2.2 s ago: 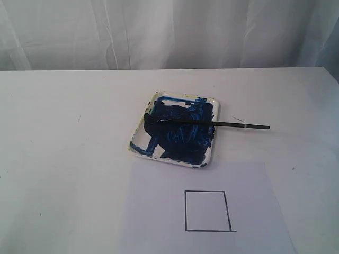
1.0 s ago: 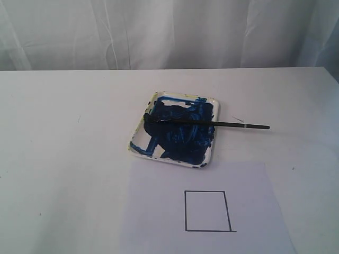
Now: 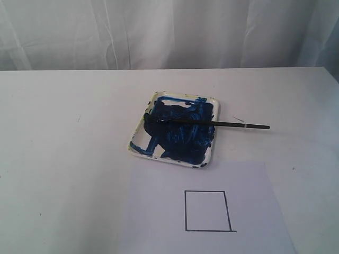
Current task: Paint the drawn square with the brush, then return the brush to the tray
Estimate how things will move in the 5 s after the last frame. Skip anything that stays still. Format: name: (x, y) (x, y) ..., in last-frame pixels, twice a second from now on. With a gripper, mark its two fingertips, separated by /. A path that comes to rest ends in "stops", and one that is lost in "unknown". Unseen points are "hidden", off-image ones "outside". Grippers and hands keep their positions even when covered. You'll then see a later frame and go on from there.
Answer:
robot's left gripper: outside (27, 106)/(29, 106) (87, 120)/(99, 129) (120, 144)/(123, 165) (140, 161)/(140, 189) (143, 173)/(145, 201) (144, 177)/(147, 205) (144, 181)/(148, 209) stops
robot's right gripper: outside outside (333, 75)/outside (308, 75)/(322, 74) (298, 69)/(310, 68) (281, 76)/(302, 74) (272, 93)/(291, 90) (267, 79)/(285, 74) (258, 95)/(269, 85) (252, 112)/(259, 100) (247, 119)/(253, 108)

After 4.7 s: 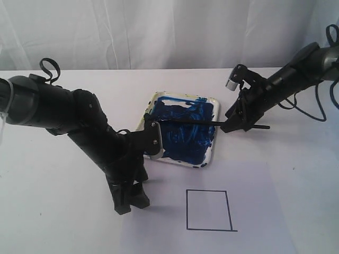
black paintbrush: (207, 123) (207, 123) (207, 122) (208, 121) (228, 98) (255, 85) (267, 113) (266, 144) (270, 165) (269, 170) (268, 176)
robot's right gripper: (247, 117)/(254, 106) (247, 119)/(252, 110) (248, 119)/(250, 114) (248, 118)/(249, 115) (271, 91)/(272, 87) (302, 74)/(303, 69) (324, 102)/(326, 97) (307, 139)/(309, 133) (323, 163)/(323, 156) (316, 163)/(316, 157) (315, 165)/(315, 159)

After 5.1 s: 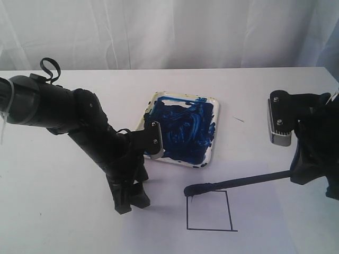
black paintbrush: (268, 177) (270, 178) (272, 183) (277, 183) (281, 182) (286, 182) (281, 185) (285, 189) (291, 192) (294, 192) (295, 192)
robot's right gripper: (315, 167)/(315, 161) (317, 168)/(317, 162) (321, 174)/(321, 167) (335, 182)/(335, 175) outside (338, 176)/outside (327, 178)/(327, 172) (338, 186)/(338, 179) outside outside outside

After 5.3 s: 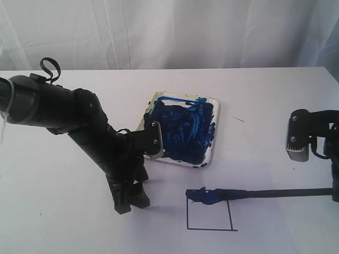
black paintbrush: (296, 193) (290, 186) (277, 189) (271, 195) (273, 203) (269, 208) (266, 205) (269, 221) (268, 219) (270, 213) (274, 210)
paper sheet with drawn square: (205, 209) (205, 209) (205, 209) (205, 209) (204, 210) (200, 216) (199, 217) (199, 217) (200, 217) (203, 213) (204, 210)
robot's right gripper: outside outside (325, 184)/(326, 178) (320, 191)/(321, 185) (329, 202)/(329, 196) (324, 202)/(323, 196) (318, 201)/(317, 194) (325, 216)/(324, 209) (320, 212)/(319, 205) (322, 208)/(321, 201) (333, 197)/(333, 189)

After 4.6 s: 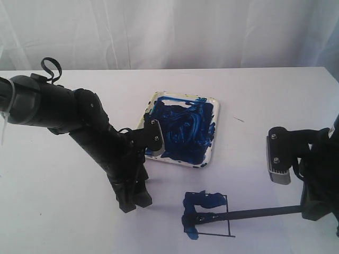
black paintbrush: (270, 212) (275, 209) (281, 213) (286, 220) (289, 213) (292, 202) (298, 205) (292, 211) (294, 214) (301, 215) (300, 205)
paper sheet with drawn square: (203, 212) (205, 210) (205, 209) (205, 209) (206, 205) (207, 201) (207, 201) (207, 204) (207, 204) (207, 204) (206, 200)
robot's right gripper: (323, 206)/(323, 199) (333, 197)/(333, 189) (332, 209)/(332, 201) outside outside outside outside outside outside outside outside

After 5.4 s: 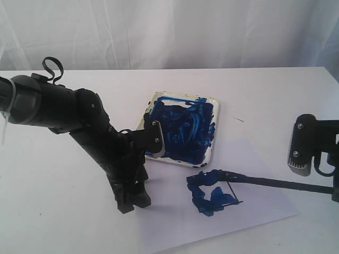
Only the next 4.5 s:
black paintbrush: (292, 186) (287, 194) (281, 203) (281, 206) (284, 209) (282, 208) (280, 208) (286, 214) (285, 219) (284, 224)
paper sheet with drawn square: (206, 195) (206, 195) (206, 195) (207, 198) (207, 200) (207, 201) (207, 201) (207, 202) stops
robot's right gripper: outside outside outside outside (332, 207)/(333, 200) outside (333, 214)/(335, 208) outside (336, 216)/(338, 210) outside

